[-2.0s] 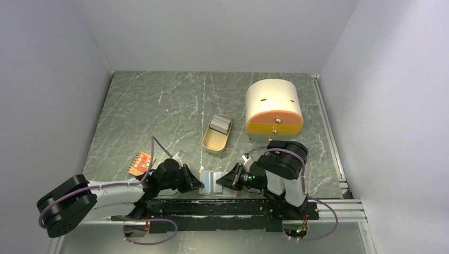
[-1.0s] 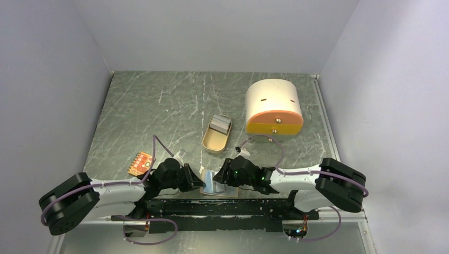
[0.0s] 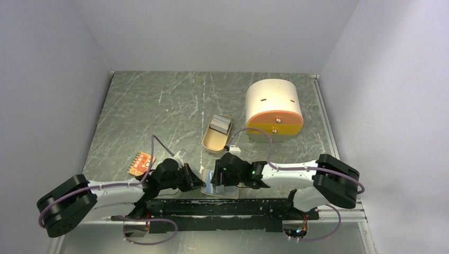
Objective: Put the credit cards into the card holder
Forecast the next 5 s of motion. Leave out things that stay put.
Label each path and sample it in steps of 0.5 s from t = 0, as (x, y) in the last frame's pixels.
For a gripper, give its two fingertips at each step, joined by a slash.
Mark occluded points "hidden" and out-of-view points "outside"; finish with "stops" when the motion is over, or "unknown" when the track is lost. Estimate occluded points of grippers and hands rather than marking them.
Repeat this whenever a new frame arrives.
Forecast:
robot's left gripper: (205, 184)/(205, 184) (204, 183)/(204, 183) (203, 184)/(204, 184) (202, 186)/(202, 185) (203, 182)/(204, 182) (206, 178)/(208, 177) (208, 176)/(209, 176) (210, 177)/(210, 177) (212, 178)/(213, 178) stops

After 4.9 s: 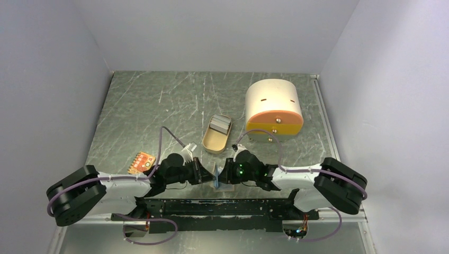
robot's left gripper: (215, 178)/(215, 178) (216, 178)/(216, 178) (211, 179)/(212, 179) (208, 180)/(210, 179) (208, 180)/(209, 180) stops
robot's right gripper: (217, 179)/(220, 179) (222, 176)/(228, 176) (222, 157)/(233, 154) (219, 133)/(233, 126) (211, 128)/(224, 118) (215, 129)/(226, 118) (218, 129)/(228, 118) (221, 127)/(229, 118) stops

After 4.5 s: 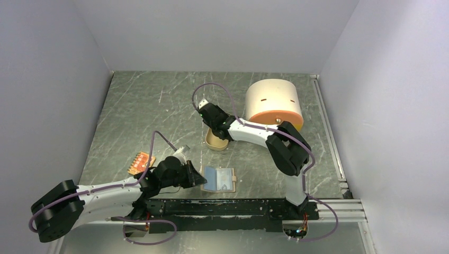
robot's right gripper: (222, 125)/(227, 119) (221, 124)/(226, 119) (218, 127)/(227, 118) (219, 128)/(228, 117) (221, 125)/(226, 118) (222, 123)/(226, 119) (222, 123)/(225, 120) (222, 120)/(225, 116) (218, 125)/(218, 125) (220, 148)/(220, 148) (222, 174)/(222, 174)

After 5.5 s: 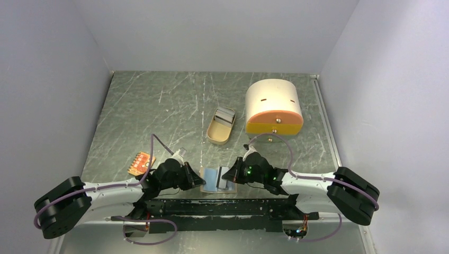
grey credit card with black stripe: (222, 178) (222, 178) (222, 178) (220, 180) (218, 182) (216, 182) (216, 182) stops
robot's right gripper: (223, 177)/(223, 177) (223, 177)/(224, 177) (223, 176)/(223, 176) (221, 179)/(221, 179) (218, 182)/(218, 182) (216, 180)/(220, 181) (219, 179)/(223, 180) (213, 180)/(218, 181) (212, 180)/(216, 181) (213, 182)/(215, 183) (220, 179)/(222, 179)

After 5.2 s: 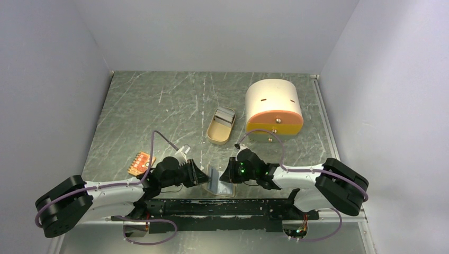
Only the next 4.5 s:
robot's right gripper: (220, 179)/(222, 179) (219, 178)/(221, 178) (218, 178)/(220, 178) (218, 178)/(220, 178) (219, 178)/(221, 178) (219, 178)/(221, 178) (222, 177)/(226, 177) (221, 175)/(228, 175) (220, 174)/(229, 174) (227, 174)/(235, 174)

